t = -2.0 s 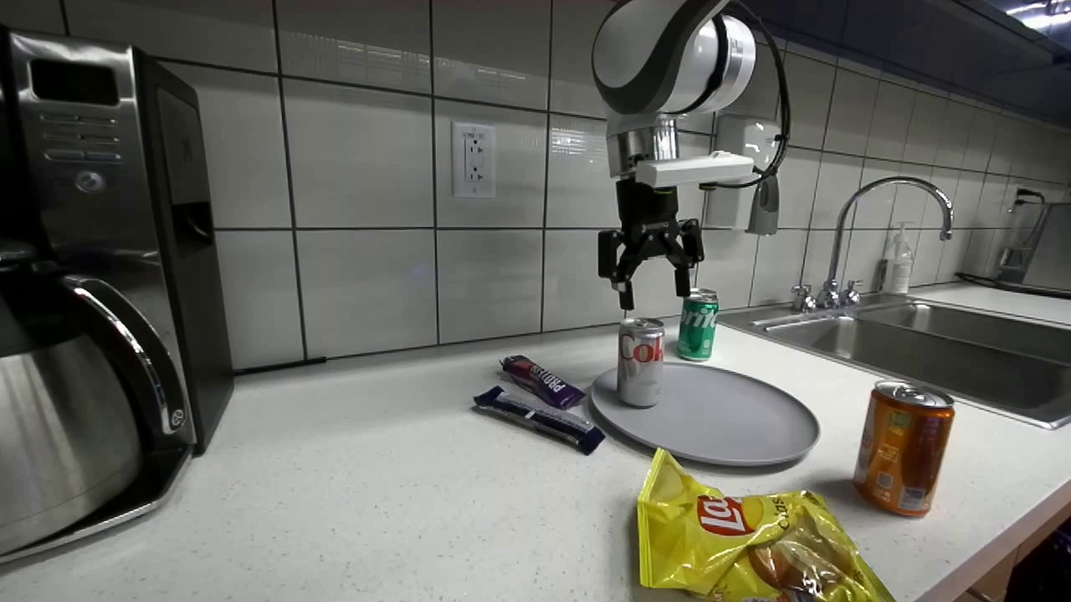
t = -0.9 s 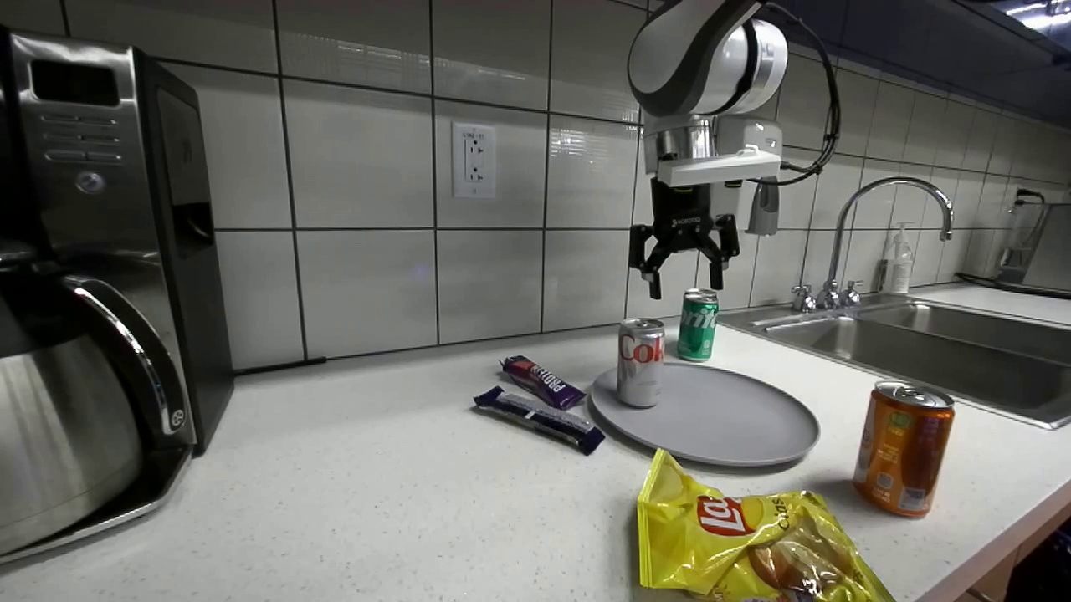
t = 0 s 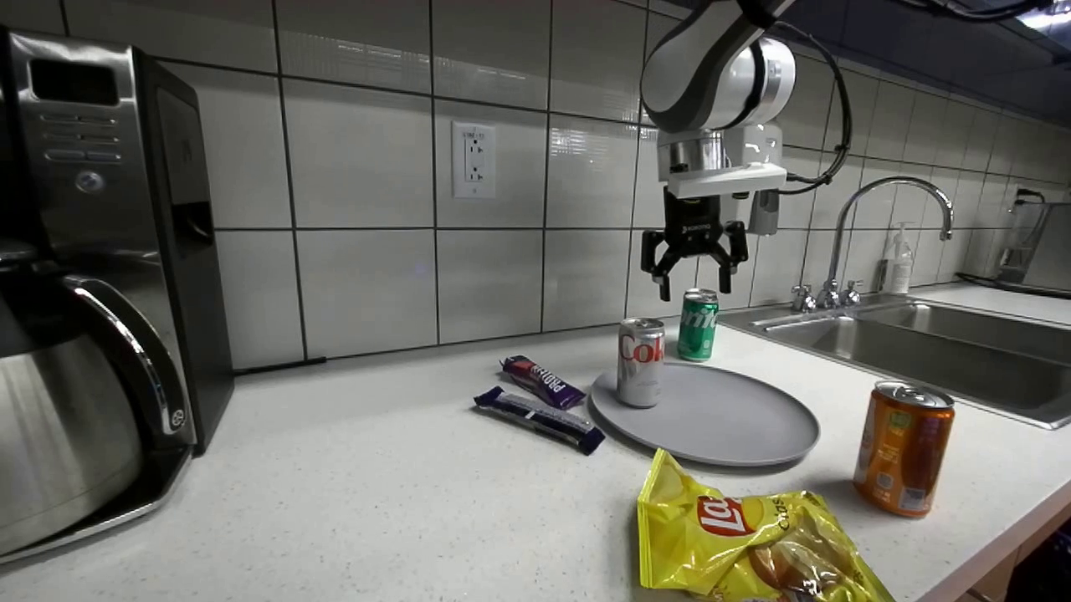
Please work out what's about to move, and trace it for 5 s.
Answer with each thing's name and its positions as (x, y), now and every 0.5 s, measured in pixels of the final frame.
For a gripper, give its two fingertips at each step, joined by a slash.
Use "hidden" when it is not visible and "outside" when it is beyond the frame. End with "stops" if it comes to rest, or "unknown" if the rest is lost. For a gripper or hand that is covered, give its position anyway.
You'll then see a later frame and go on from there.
gripper: (722, 293)/(669, 302) (726, 298)/(672, 301) (718, 297)/(664, 295) (727, 296)/(673, 294) (734, 304)/(680, 302) (732, 306)/(678, 304) (732, 310)/(679, 308) (720, 314)/(684, 313) (718, 314)/(684, 313) (704, 309)/(670, 308) (700, 301)/(664, 300)

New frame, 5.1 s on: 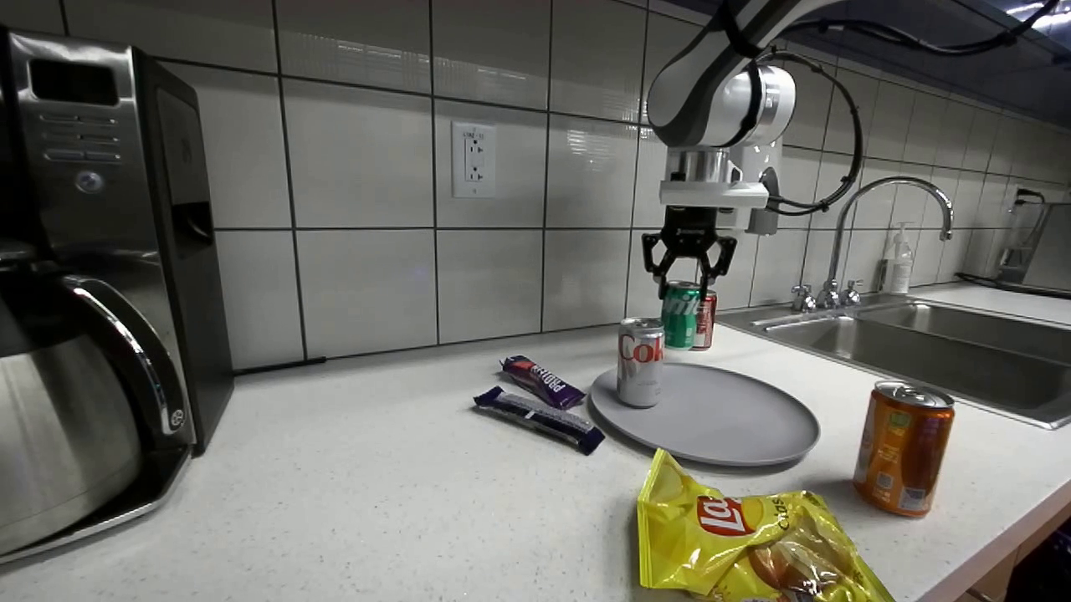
green Sprite can: (679, 316) (679, 320) (674, 323) (677, 331) (680, 339) (681, 346) stops
gripper: (700, 301)/(665, 300) (700, 303)/(664, 304) (695, 305)/(658, 307) (697, 311)/(659, 313) (702, 320)/(662, 323) (702, 326)/(662, 329) (706, 325)/(658, 328) (712, 315)/(652, 319) (723, 302)/(663, 304) (734, 292)/(674, 292) (734, 293)/(674, 293)

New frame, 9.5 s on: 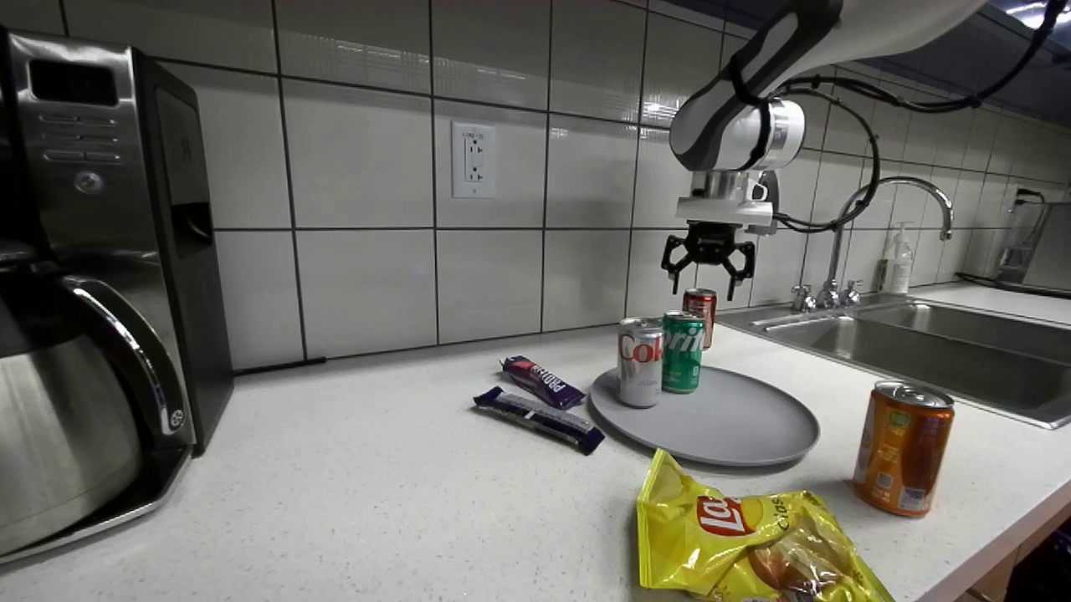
red Dr Pepper can: (698, 319) (697, 317) (696, 314) (701, 310) (710, 308) (724, 310) (736, 315) (745, 320) (750, 326) (755, 335) (755, 346)
gripper: (728, 300)/(678, 295) (719, 304)/(686, 301) (717, 302)/(684, 299) (720, 292)/(685, 290) (731, 290)/(695, 288) (746, 289)/(708, 288) (762, 293)/(721, 292) (771, 297)/(729, 297) (773, 302)/(730, 302) (779, 309)/(736, 312) (777, 317)/(738, 321)

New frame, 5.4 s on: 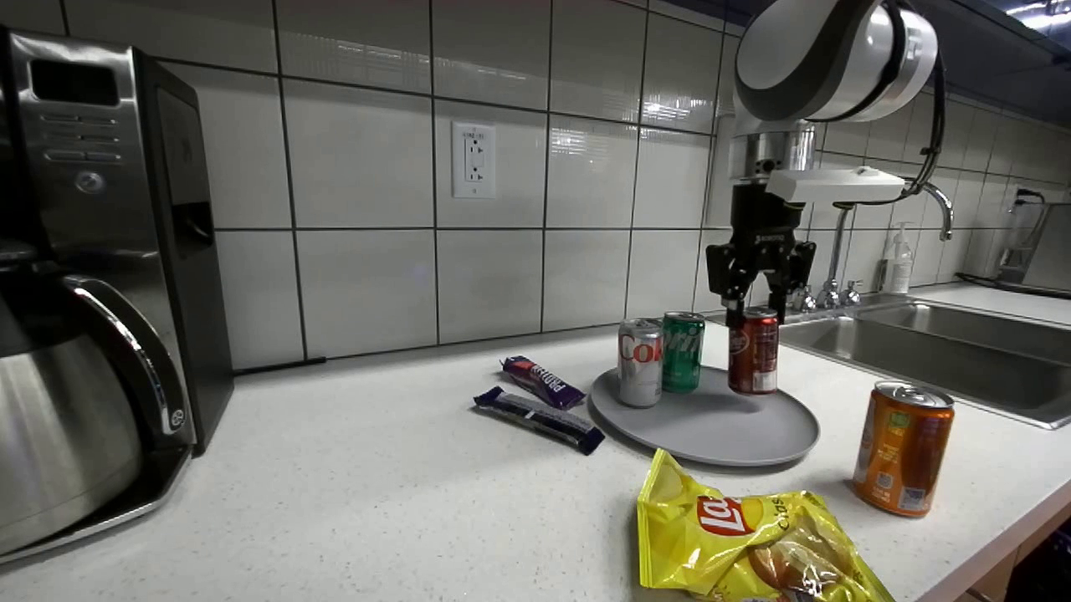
gripper: (773, 323)/(737, 329) (774, 334)/(739, 340) (779, 331)/(734, 339) (781, 316)/(730, 324) (775, 303)/(723, 310) (776, 303)/(724, 311) (776, 303)/(725, 311) (774, 303)/(722, 311) (784, 306)/(732, 316) (812, 322)/(762, 336) (849, 342)/(801, 359)

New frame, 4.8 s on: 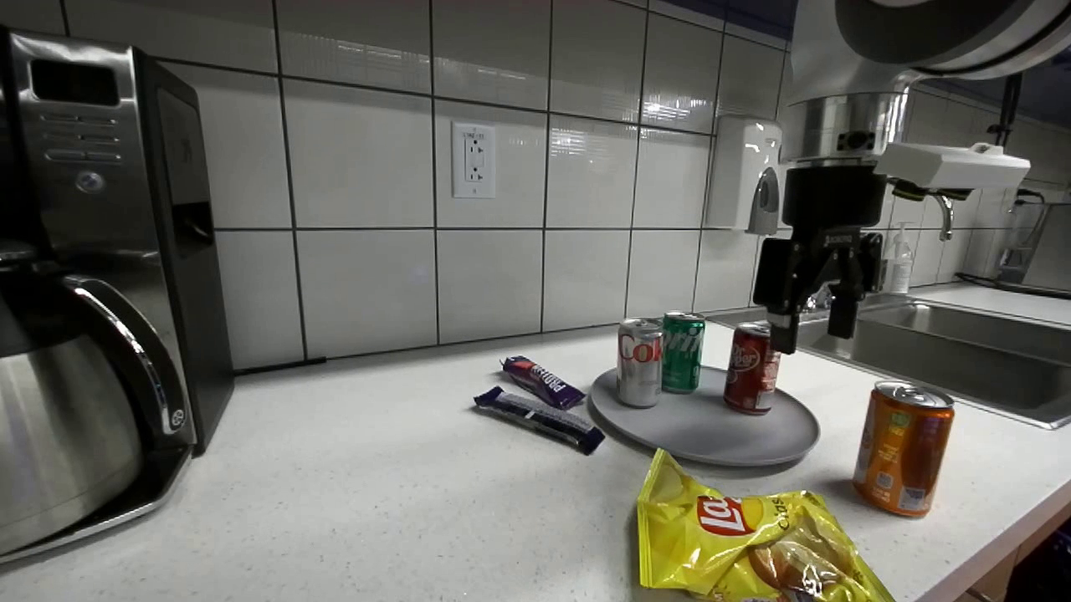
orange soda can: (904, 448) (904, 448) (904, 448) (904, 448) (904, 448) (904, 448) (904, 448) (890, 432) (860, 398) (823, 363) (777, 343)
gripper: (835, 336)/(786, 352) (871, 347)/(823, 364) (902, 352)/(852, 369) (922, 367)/(870, 384) (932, 381)/(881, 400) (943, 398)/(893, 419) (939, 414)/(905, 429) (935, 412)/(901, 427) (905, 376)/(872, 389) (859, 332)/(827, 342) (810, 314)/(778, 321)

